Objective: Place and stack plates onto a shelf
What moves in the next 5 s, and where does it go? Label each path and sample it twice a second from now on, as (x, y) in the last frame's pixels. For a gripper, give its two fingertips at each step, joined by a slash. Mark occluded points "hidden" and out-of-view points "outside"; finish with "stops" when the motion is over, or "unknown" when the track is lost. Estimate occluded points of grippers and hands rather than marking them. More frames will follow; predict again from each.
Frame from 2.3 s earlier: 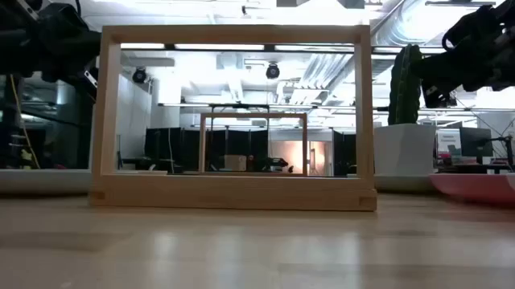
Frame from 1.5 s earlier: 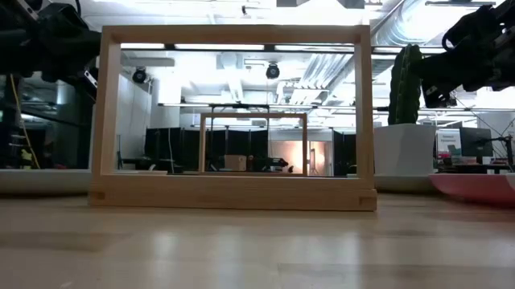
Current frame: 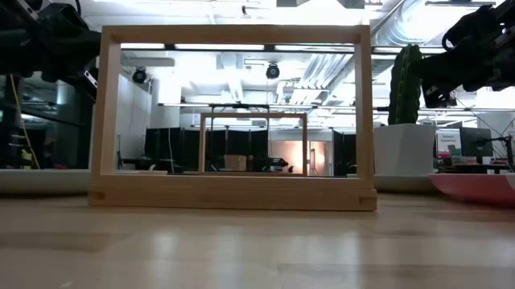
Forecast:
pink plate: (492, 188) (492, 188) (492, 188) (492, 188) (494, 188) (497, 189) (482, 181) (400, 137) (318, 93) (266, 100) (256, 153)
robot's right gripper: (409, 69)/(409, 69) (409, 68)/(409, 68) (402, 25)/(402, 25) (394, 39)/(397, 51) (438, 141)/(454, 147) (427, 184)/(446, 187) (437, 187)/(440, 187) (423, 95)/(423, 95) outside (271, 95)/(271, 95) (255, 148)/(255, 148)

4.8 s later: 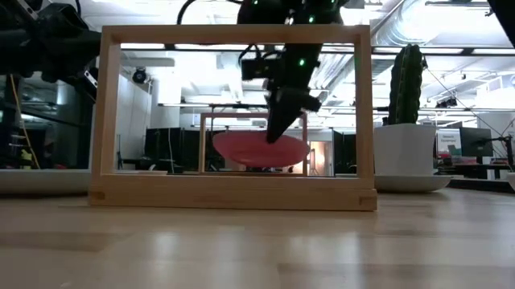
pink plate: (261, 149) (248, 158) (253, 159) (252, 160) (253, 163) (253, 167) stops
robot's left gripper: (115, 44)/(115, 44) (115, 44)/(115, 44) (115, 44)/(115, 44) (115, 44)/(115, 44) (115, 44)/(115, 44) (115, 44)/(115, 44) (115, 44)/(115, 44) (115, 44)/(115, 44) (127, 21)/(127, 21) (151, 33)/(151, 22) (160, 84)/(167, 69)
robot's right gripper: (269, 141)/(269, 141) (254, 153)/(254, 153) (254, 154)/(254, 154) (248, 153)/(248, 153) (241, 153)/(245, 149) (276, 135)/(276, 137) (313, 80)/(313, 87) (339, 11)/(339, 34) outside/(334, 19) (330, 13)/(334, 34) (372, 65)/(376, 77)

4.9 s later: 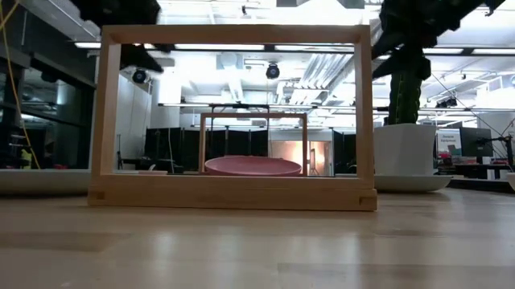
white plate: (50, 182) (50, 182) (50, 182) (50, 182) (51, 182) (70, 180) (138, 168) (207, 157) (266, 147) (270, 150) (269, 174)
wooden shelf: (235, 128) (235, 128) (235, 128) (235, 128) (237, 128) (245, 128) (249, 127) (252, 127) stops
robot's left gripper: (163, 74)/(170, 57) (157, 122)/(146, 112) (152, 158)/(132, 157) (142, 178)/(119, 175) (139, 181)/(130, 180) (136, 172)/(135, 172) (150, 118)/(150, 118) (203, 105)/(203, 105) (222, 143)/(222, 143) (222, 143)/(222, 143) (215, 155)/(220, 154)
robot's right gripper: (367, 63)/(372, 77) (381, 72)/(382, 84) (380, 73)/(382, 84) (379, 72)/(381, 84) (379, 72)/(381, 84) (379, 72)/(381, 84) (379, 72)/(381, 84) (372, 66)/(375, 79) stops

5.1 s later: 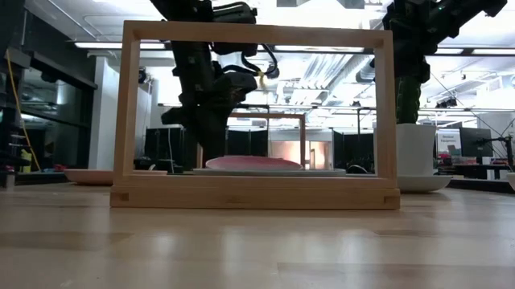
peach plate: (115, 177) (115, 177) (115, 177) (115, 177) (115, 177) (115, 177) (115, 177) (115, 177) (120, 177) (128, 177) (129, 177)
robot's left gripper: (214, 155)/(221, 154) (223, 88)/(230, 83) (215, 37)/(218, 26) (204, 42)/(206, 32) (204, 42)/(206, 33) (205, 39)/(207, 30) (203, 46)/(205, 39) (140, 129)/(146, 127) (118, 178)/(125, 177) (138, 166)/(143, 166) (165, 143)/(165, 142)
robot's right gripper: (371, 67)/(375, 80) (368, 64)/(372, 77) (361, 49)/(364, 65) (357, 43)/(360, 60) (356, 45)/(360, 61) (353, 37)/(357, 55) (348, 34)/(352, 51) (348, 36)/(352, 52) (348, 37)/(353, 53) (348, 37)/(353, 53) (350, 42)/(355, 58)

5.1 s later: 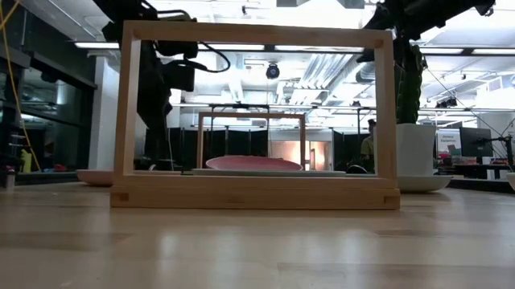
peach plate: (129, 177) (129, 177) (129, 177) (130, 177) (136, 163) (177, 125) (236, 115) (249, 147) (255, 160) (255, 165) (255, 165)
robot's left gripper: (165, 143)/(164, 141) (143, 159)/(140, 160) (142, 166)/(139, 169) (134, 176)/(132, 179) (132, 174)/(131, 175) (161, 88)/(161, 88) (236, 110)/(236, 110) (235, 150)/(235, 150) (245, 143)/(242, 148) (237, 117)/(237, 115) (238, 31)/(239, 10)
robot's right gripper: (351, 45)/(357, 60) (353, 48)/(359, 63) (353, 48)/(359, 63) (353, 48)/(359, 63) (353, 48)/(359, 63) (353, 48)/(359, 63) (353, 48)/(359, 63) (353, 48)/(359, 63) (353, 49)/(358, 64) (353, 49)/(358, 64) (361, 55)/(366, 71)

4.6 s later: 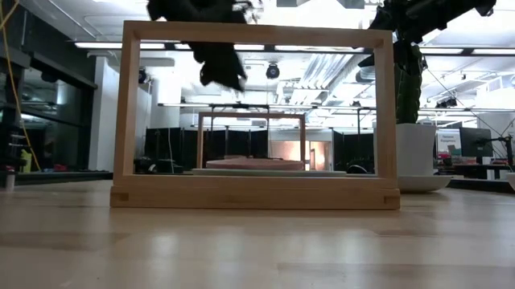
white plate: (399, 183) (399, 183) (399, 183) (399, 183) (399, 181) (355, 136) (298, 112) (272, 133) (265, 152) (264, 163) (265, 167)
robot's left gripper: (241, 93)/(245, 82) (228, 23)/(227, 1) (222, 25)/(222, 4) (222, 25)/(222, 4) (222, 25)/(222, 4) (222, 25)/(222, 4) (222, 24)/(222, 3) (222, 25)/(222, 3) (222, 26)/(222, 4) stops
robot's right gripper: (353, 49)/(359, 64) (366, 74)/(372, 89) (373, 158)/(381, 162) (377, 183)/(383, 182) (385, 191)/(387, 188) (362, 123)/(362, 123) (336, 64)/(336, 64) (344, 129)/(344, 129) (329, 136)/(328, 136) (339, 126)/(308, 121) (407, 102)/(383, 116)

